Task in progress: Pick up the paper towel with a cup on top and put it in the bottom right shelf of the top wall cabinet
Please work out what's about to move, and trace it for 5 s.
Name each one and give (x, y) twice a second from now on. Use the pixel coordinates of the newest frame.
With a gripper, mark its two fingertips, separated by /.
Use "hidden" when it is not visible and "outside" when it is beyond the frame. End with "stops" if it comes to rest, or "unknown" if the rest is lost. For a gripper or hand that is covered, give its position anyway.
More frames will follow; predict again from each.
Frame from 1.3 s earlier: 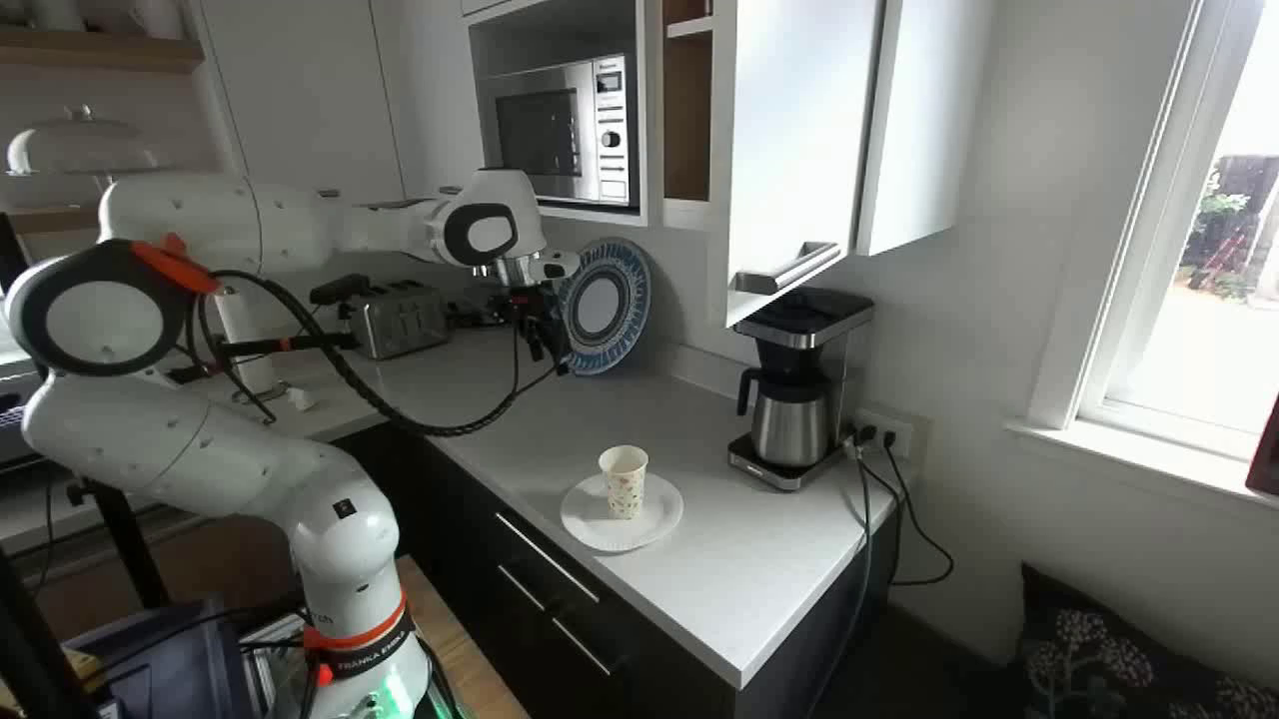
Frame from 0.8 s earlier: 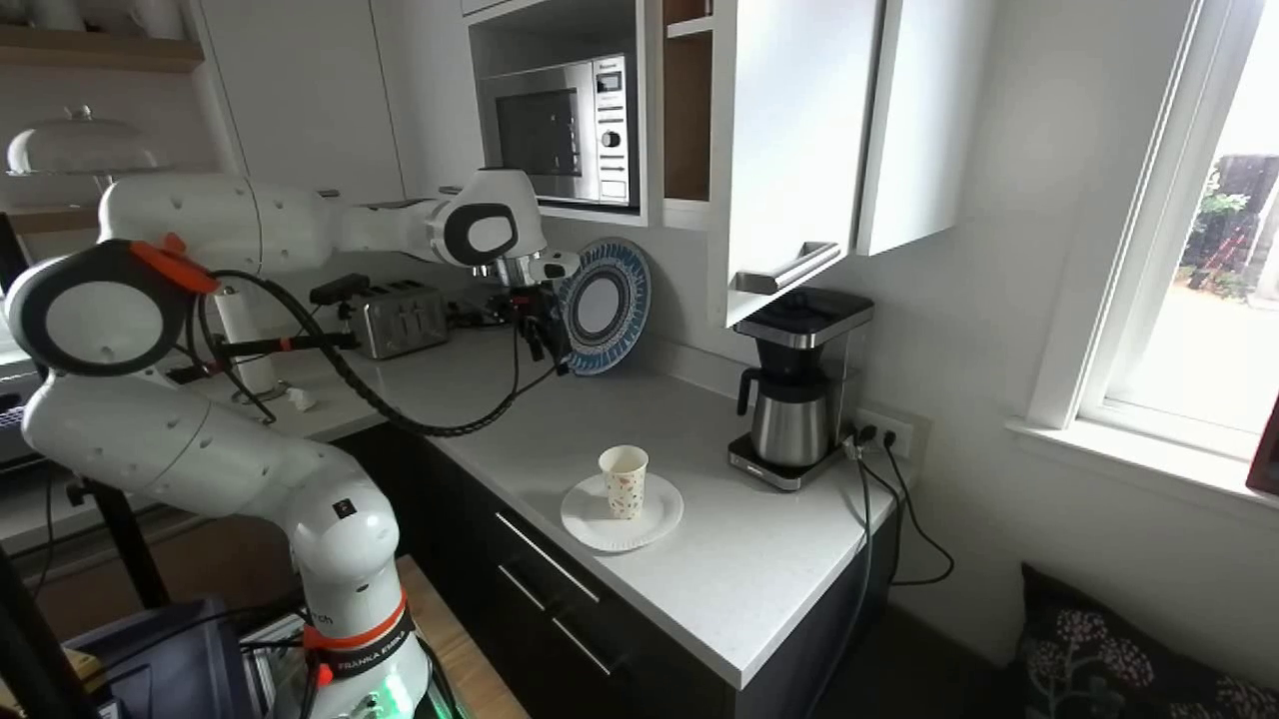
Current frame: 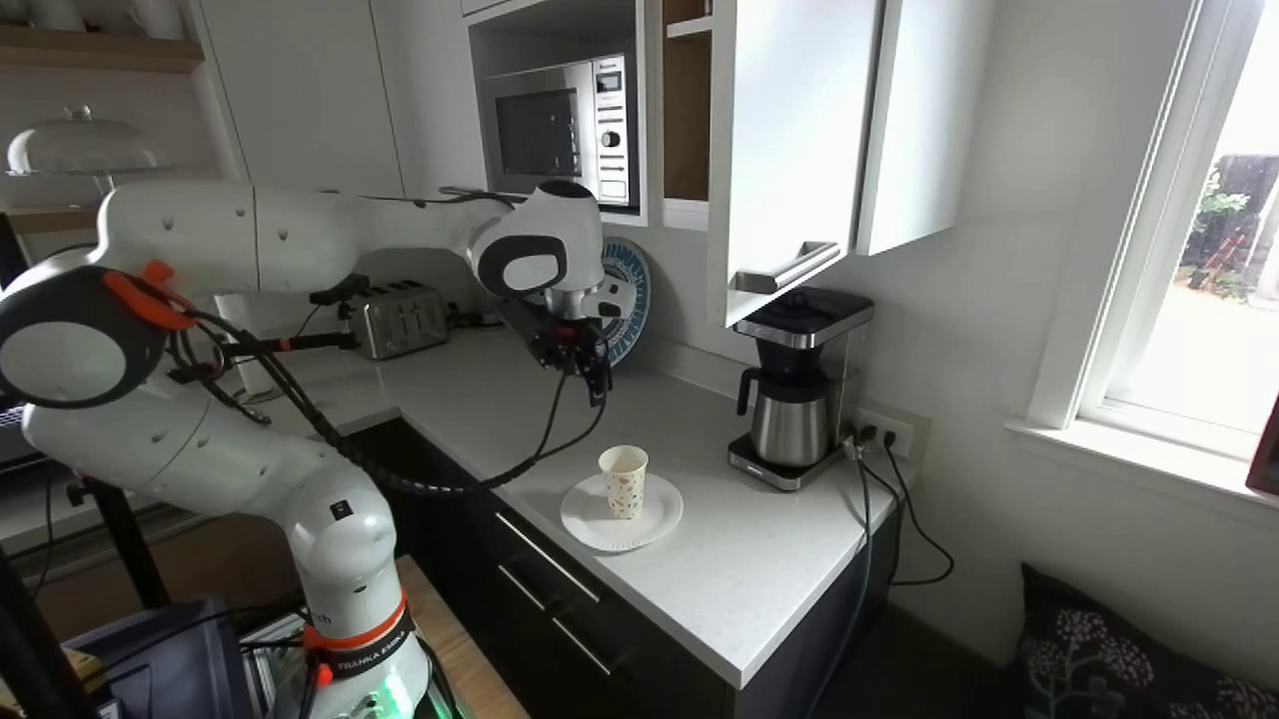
gripper: (597, 405)/(572, 378) (599, 443)/(571, 406) (593, 459)/(567, 417) (594, 459)/(569, 417) (607, 493)/(586, 445) (620, 526)/(598, 476) (635, 544)/(614, 494) (647, 554)/(628, 504) (651, 553)/(634, 503) stops

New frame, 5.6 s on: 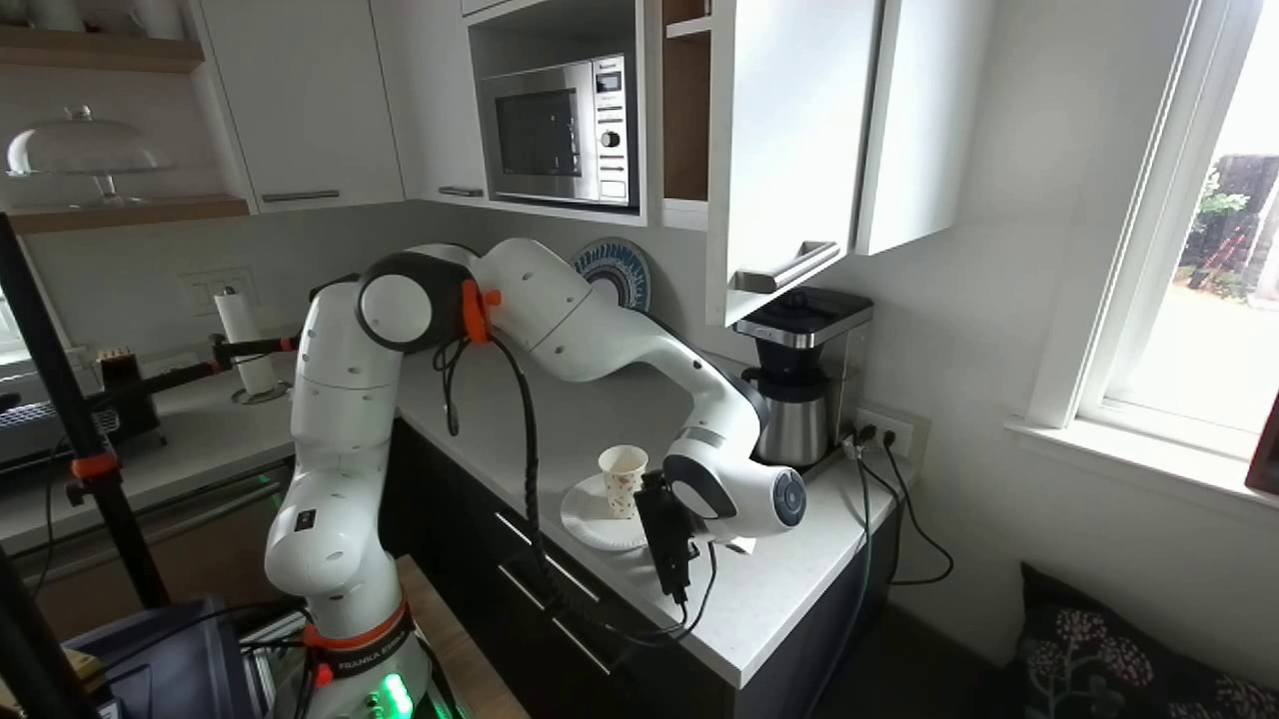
white paper plate: (621, 511) (621, 511) (618, 507) (616, 505) (616, 505) (612, 503) (614, 501) (615, 498) (614, 492) (618, 484) (624, 473)
dotted paper cup: (624, 481) (624, 481) (621, 479) (618, 477) (618, 477) (616, 477) (618, 475) (619, 472) (618, 466) (621, 456) (627, 445)
gripper: (652, 546)/(637, 498) (648, 542)/(636, 504) (644, 539)/(637, 513) (641, 534)/(638, 525) (638, 534)/(638, 533) (635, 530)/(635, 529) (636, 527)/(636, 526) (637, 523)/(637, 523) (637, 515)/(637, 514) (637, 506)/(637, 506) (642, 499)/(642, 499)

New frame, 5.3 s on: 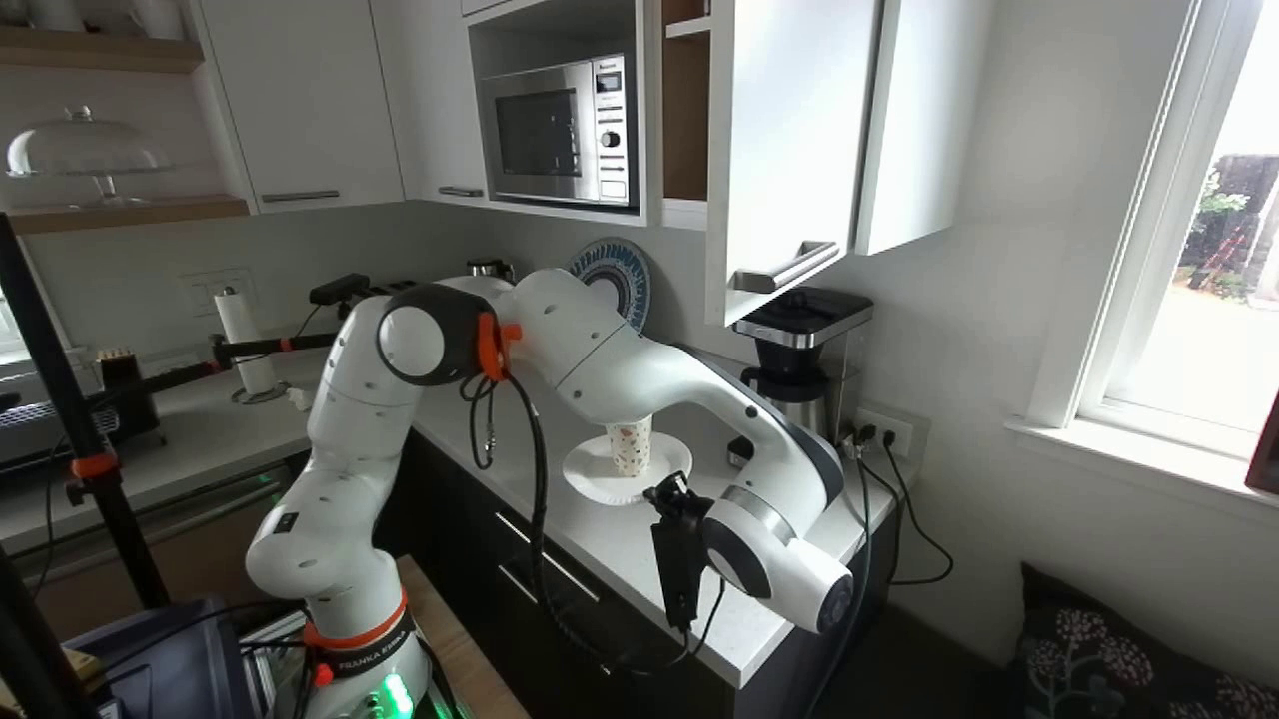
white paper plate: (627, 467) (634, 450) (641, 428) (650, 415) (657, 407) (664, 399) (670, 391) (671, 380) (668, 367) (663, 353) (657, 340)
dotted paper cup: (630, 439) (634, 422) (643, 401) (654, 387) (662, 379) (670, 371) (676, 362) (677, 350) (674, 337) (667, 323) (659, 310)
gripper: (646, 496)/(646, 496) (649, 479)/(649, 479) (649, 456)/(649, 456) (652, 448)/(652, 448) (660, 443)/(660, 443) (656, 430)/(656, 429) (654, 416)/(654, 416) (652, 403)/(652, 402) (649, 390)/(649, 390) (646, 376)/(646, 376) (638, 364)/(638, 363)

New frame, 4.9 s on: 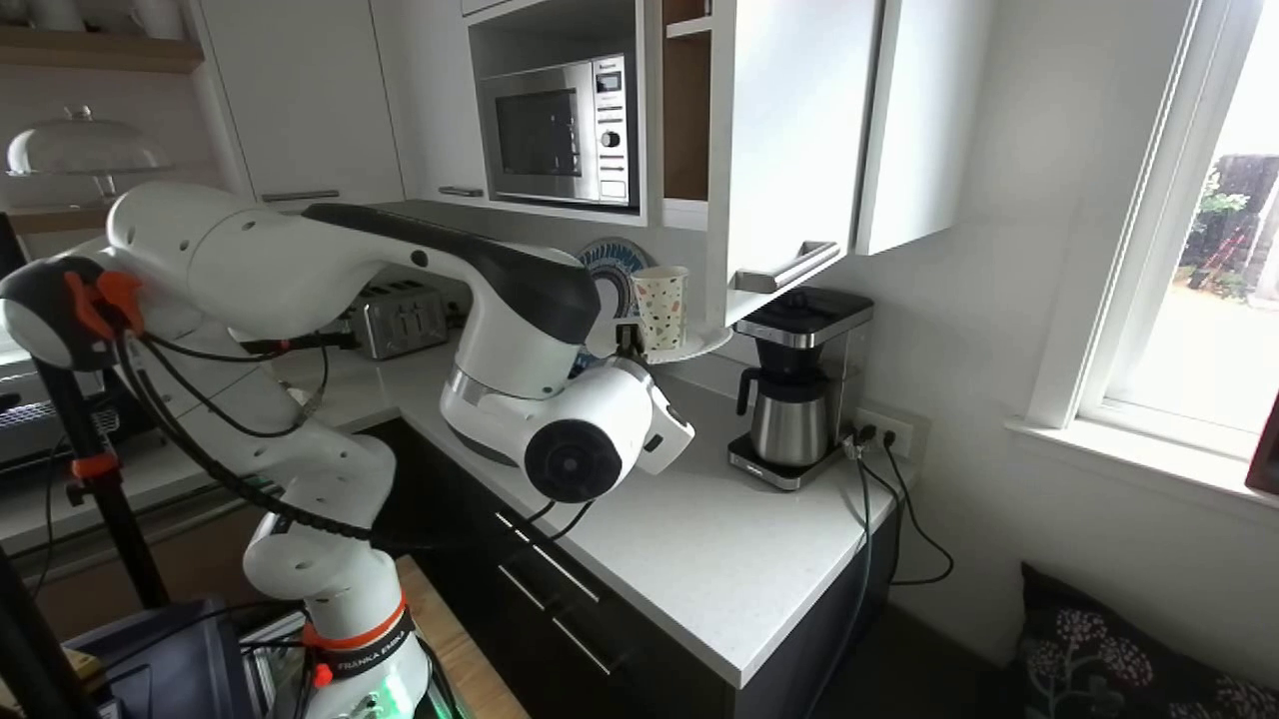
white paper plate: (658, 340) (656, 339) (661, 334) (659, 319) (654, 302) (650, 283) (654, 264) (660, 245) (670, 226) (681, 209) (693, 198)
dotted paper cup: (659, 310) (658, 309) (665, 304) (665, 282) (660, 264) (657, 243) (661, 224) (663, 204) (671, 183) (680, 165) (691, 154)
gripper: (639, 364)/(639, 364) (637, 365)/(637, 364) (641, 357)/(641, 357) (640, 335)/(640, 334) (632, 319)/(632, 319) (628, 301)/(628, 300) (630, 284)/(630, 284) (635, 263)/(635, 262) (642, 239)/(642, 239) (653, 220)/(653, 219) (670, 207)/(670, 207)

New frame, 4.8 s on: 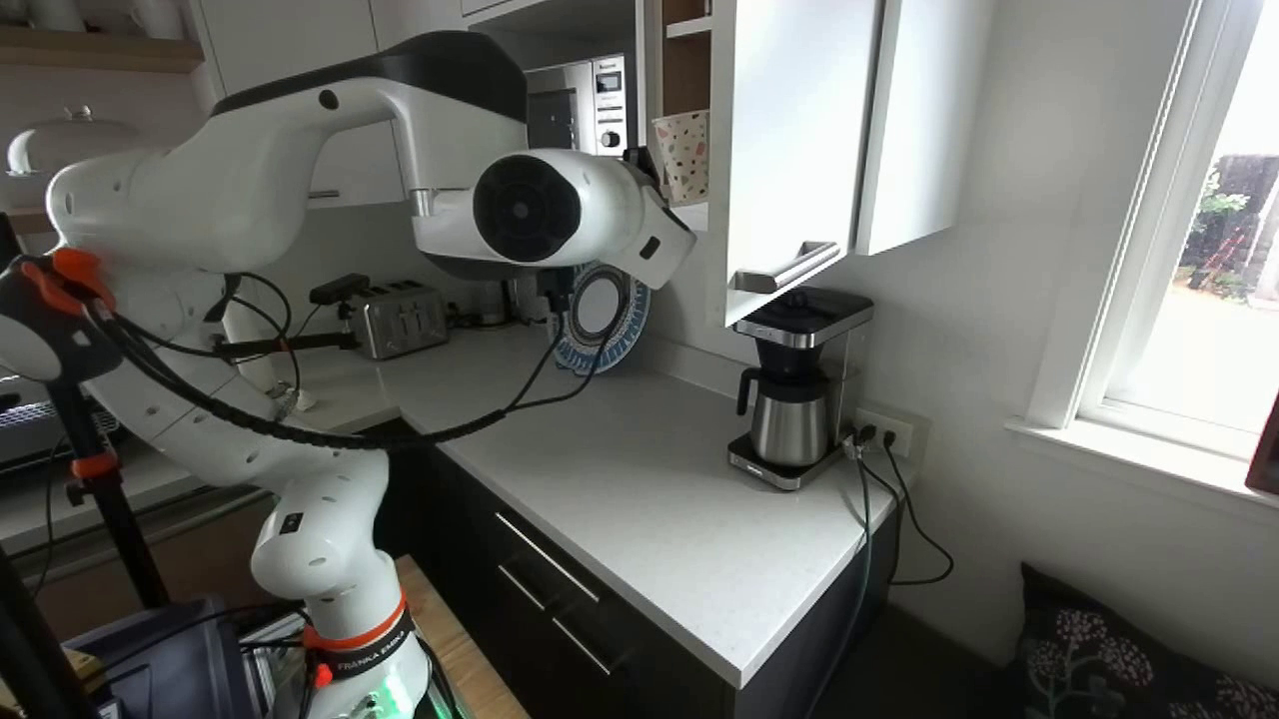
dotted paper cup: (685, 156) (700, 152) (715, 154) (724, 154) (729, 156) hidden hidden hidden hidden hidden hidden
gripper: (662, 212)/(662, 212) (679, 202)/(679, 201) (693, 198)/(693, 197) (700, 195)/(700, 194) (707, 194)/(707, 194) (716, 199)/(716, 198) (720, 203)/(720, 202) (723, 201)/(723, 201) (727, 202)/(727, 201) (729, 209)/(729, 198) (732, 223)/(731, 179)

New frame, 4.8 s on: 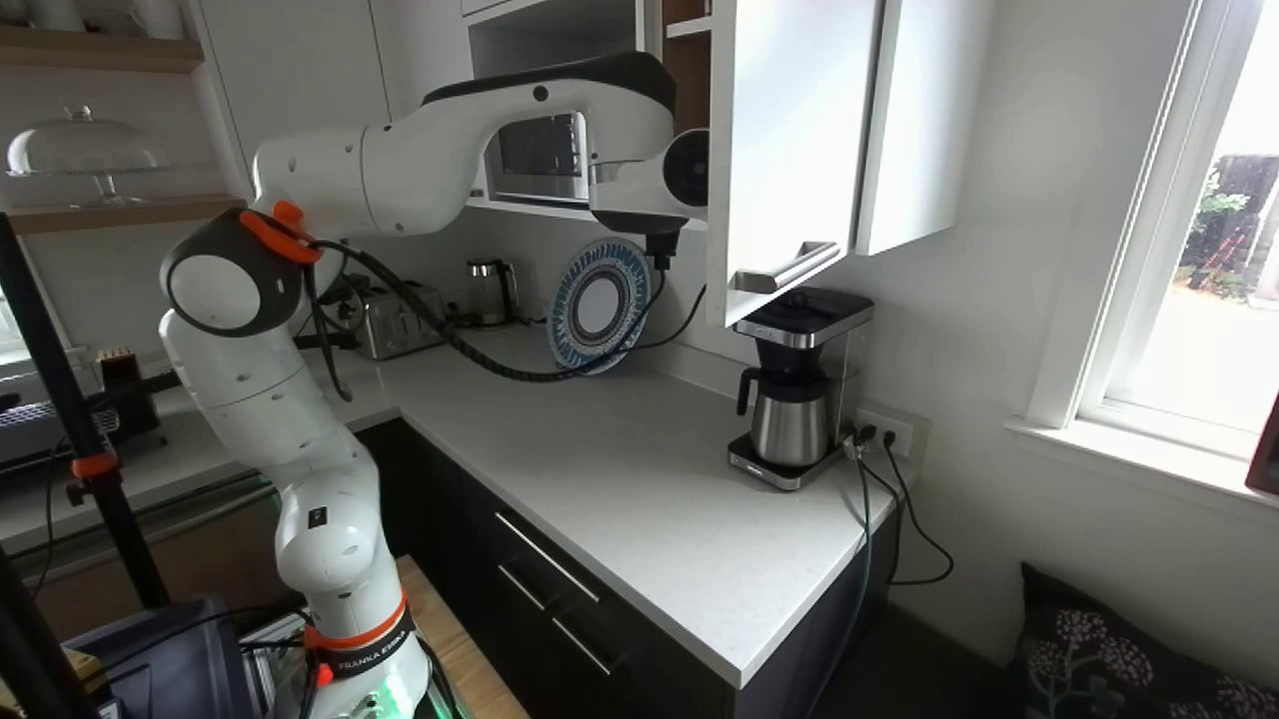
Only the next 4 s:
gripper: (732, 219)/(731, 189) (732, 224)/(730, 167) (732, 224)/(730, 167) (723, 222)/(721, 165) (713, 225)/(708, 167) (695, 232)/(686, 173) (664, 239)/(649, 184) (640, 230)/(614, 189) (616, 205)/(582, 178)

